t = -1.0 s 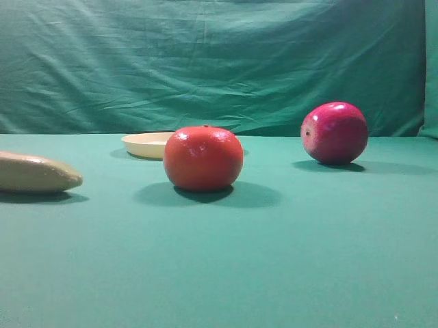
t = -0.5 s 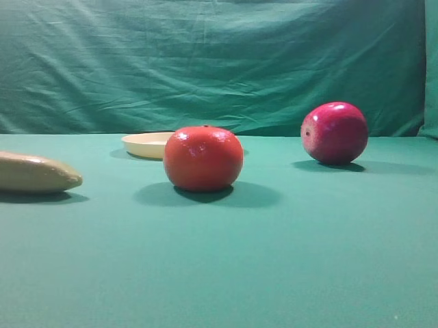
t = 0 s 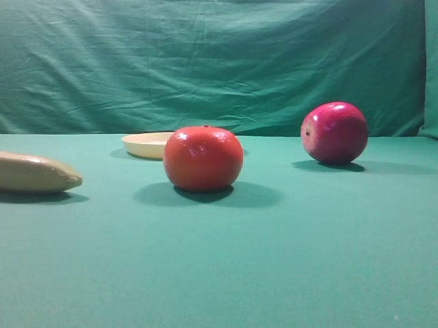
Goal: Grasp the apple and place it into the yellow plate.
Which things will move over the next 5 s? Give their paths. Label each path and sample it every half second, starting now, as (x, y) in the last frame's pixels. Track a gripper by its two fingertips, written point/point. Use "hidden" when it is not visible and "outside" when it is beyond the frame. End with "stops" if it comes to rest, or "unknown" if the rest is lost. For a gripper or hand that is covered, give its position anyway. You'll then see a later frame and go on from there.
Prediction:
red apple: (335, 133) (335, 133) (335, 133) (335, 133) (335, 133) (335, 133) (335, 133) (335, 133) (325, 106) (251, 52) (196, 90)
black robot gripper: outside outside outside outside outside (346, 36)/(413, 33) (331, 66)/(398, 63) (305, 120)/(371, 117) (296, 113)/(355, 103) (226, 62)/(278, 52) (172, 98)/(220, 89)

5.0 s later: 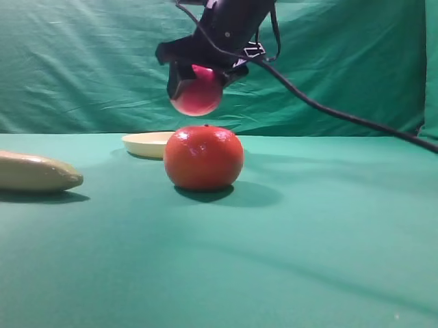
red apple: (196, 90) (185, 122) (171, 125) (164, 125) (157, 126) stops
black robot gripper: (172, 98)/(220, 89) (161, 119)/(214, 109) (170, 48)/(216, 46) outside outside outside outside outside outside outside outside

